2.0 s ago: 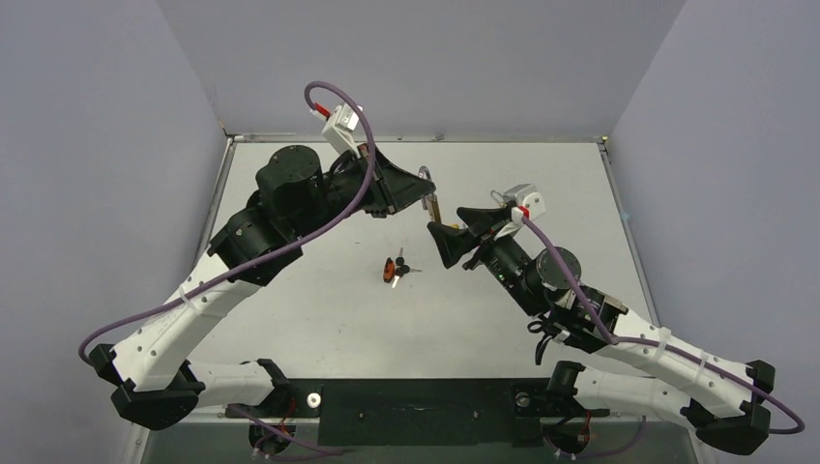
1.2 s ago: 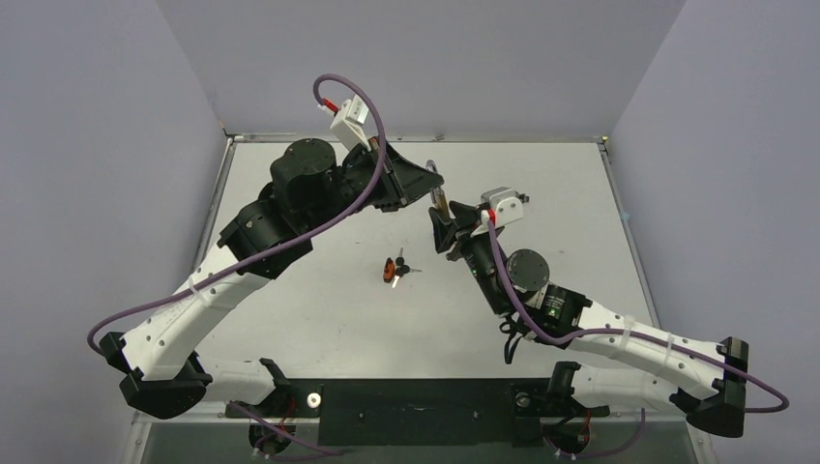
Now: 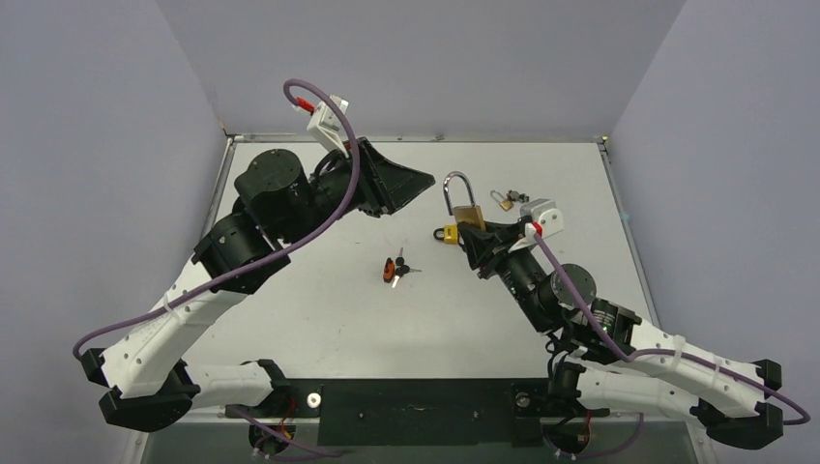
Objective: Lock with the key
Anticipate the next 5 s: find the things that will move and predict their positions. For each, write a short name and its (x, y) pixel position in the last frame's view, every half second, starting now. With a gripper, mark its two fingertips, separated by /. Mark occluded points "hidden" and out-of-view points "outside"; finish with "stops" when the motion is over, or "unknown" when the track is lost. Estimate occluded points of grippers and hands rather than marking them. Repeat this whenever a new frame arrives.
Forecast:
large brass padlock: (466, 208) (452, 235) (448, 256) (440, 269) (430, 268) (422, 265) (423, 251) (425, 237) (425, 228) (423, 213) (424, 209)
robot's left gripper: (426, 177)/(433, 178) (417, 196)/(427, 205) (424, 240)/(431, 249) (422, 250)/(422, 251) (409, 244)/(409, 245) (401, 236)/(402, 237) (405, 227)/(405, 227) (408, 216)/(409, 216) (408, 210)/(409, 210) (409, 199)/(410, 200) (412, 195)/(414, 196)
robot's right gripper: (458, 223)/(463, 221) (447, 249)/(451, 246) (446, 272)/(449, 268) (441, 284)/(443, 279) (431, 282)/(432, 278) (423, 277)/(424, 274) (424, 260)/(426, 256) (422, 243)/(425, 240) (418, 234)/(421, 231) (414, 217)/(417, 215) (414, 213)/(418, 211)

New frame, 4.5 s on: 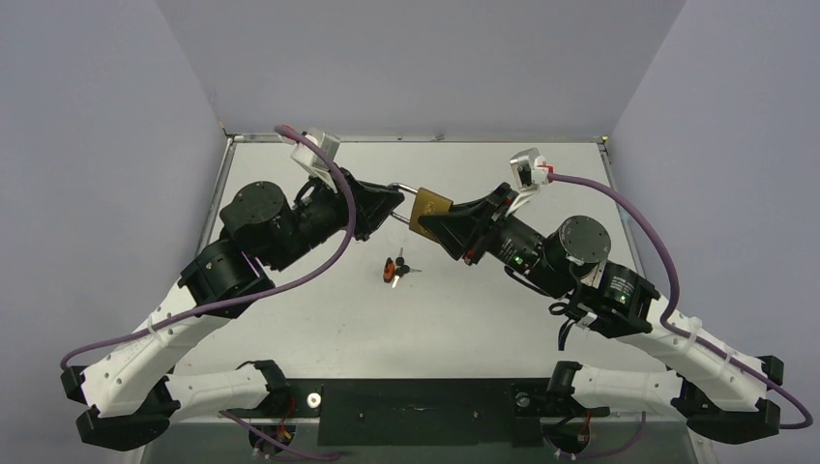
large brass padlock: (423, 211) (424, 209) (427, 214) (420, 212) (414, 203) (404, 206) (390, 216) (397, 222) (401, 229) stops
robot's left gripper: (409, 199)/(410, 200) (413, 195)/(414, 196) (418, 199)/(420, 200) (415, 198)/(417, 199) (412, 190)/(414, 191) (401, 191)/(404, 192) (375, 204)/(377, 205) (382, 206)/(385, 207) (400, 215)/(402, 216) (404, 217)/(405, 217) (400, 211)/(401, 212)
robot's right gripper: (414, 216)/(417, 214) (415, 214)/(418, 211) (412, 217)/(416, 215) (401, 209)/(404, 207) (396, 202)/(399, 200) (386, 202)/(389, 200) (370, 219)/(373, 216) (385, 221)/(389, 218) (391, 223)/(410, 214) (410, 219)/(431, 208) (429, 225)/(449, 214)

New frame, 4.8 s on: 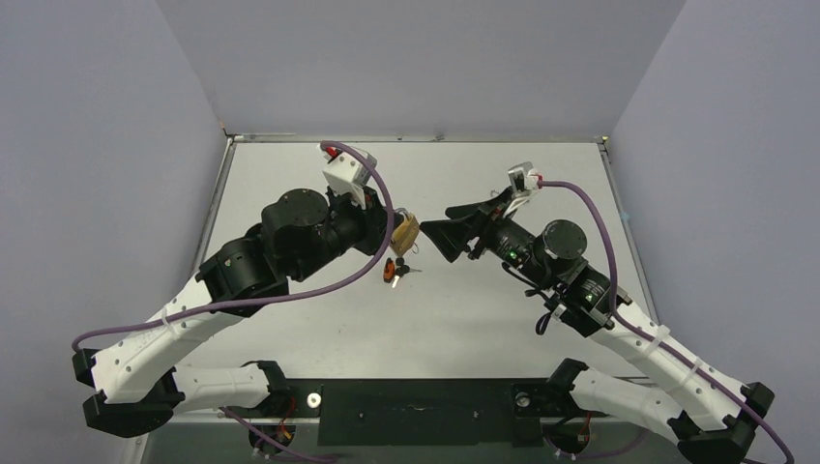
large brass padlock: (402, 232) (404, 228) (402, 222) (403, 220) (404, 222) (405, 223) (404, 222) (400, 219) (387, 212) (346, 224) (309, 293)
silver key with ring: (414, 247) (415, 246) (418, 242) (421, 241) (424, 242) (423, 244) (421, 245) (422, 244) (422, 243) (408, 244) (371, 259)
robot's left gripper: (401, 214)/(402, 215) (401, 208)/(402, 209) (397, 204)/(398, 204) (390, 193)/(390, 194) (392, 197)/(393, 197) (392, 197)/(393, 198) (392, 195)/(392, 196) (387, 196)/(387, 196) (373, 178)/(373, 178) (328, 200)/(329, 200) (297, 285)/(298, 285)
robot's right gripper: (423, 222)/(443, 210) (430, 238)/(446, 223) (432, 257)/(435, 234) (437, 249)/(440, 231) (423, 249)/(427, 232) (420, 245)/(422, 239) (417, 245)/(417, 245) (422, 247)/(422, 247) (426, 254)/(426, 254) (410, 253)/(410, 253) (367, 263)/(367, 263)

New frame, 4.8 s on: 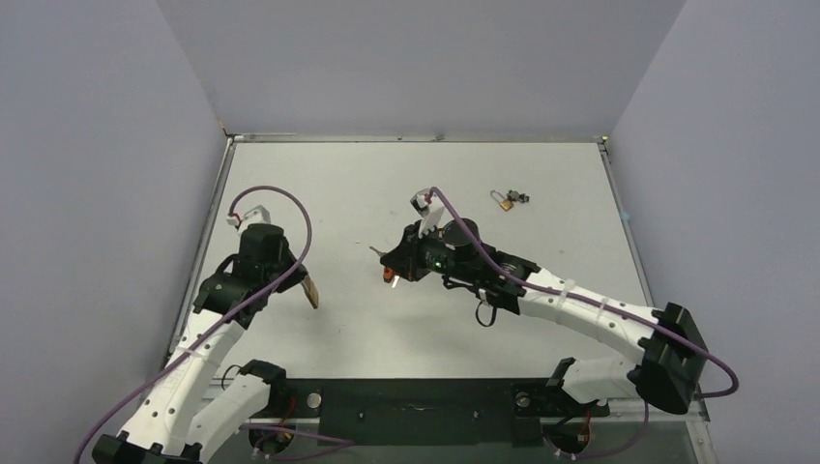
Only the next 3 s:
large brass padlock: (309, 290) (309, 300) (309, 311) stops
silver key with ring: (378, 253) (355, 272) (332, 291) (333, 296) stops
robot's left gripper: (302, 268)/(303, 268) (293, 296)/(294, 296) (295, 295)/(299, 291) (291, 284)/(305, 272) (294, 253)/(311, 243) (330, 220)/(350, 217) (359, 209)/(380, 209)
robot's right gripper: (381, 260)/(381, 260) (343, 275)/(343, 275) (334, 295)/(334, 295) (328, 300)/(331, 299) (324, 298)/(337, 293) (361, 238)/(386, 232) (435, 208)/(464, 206)

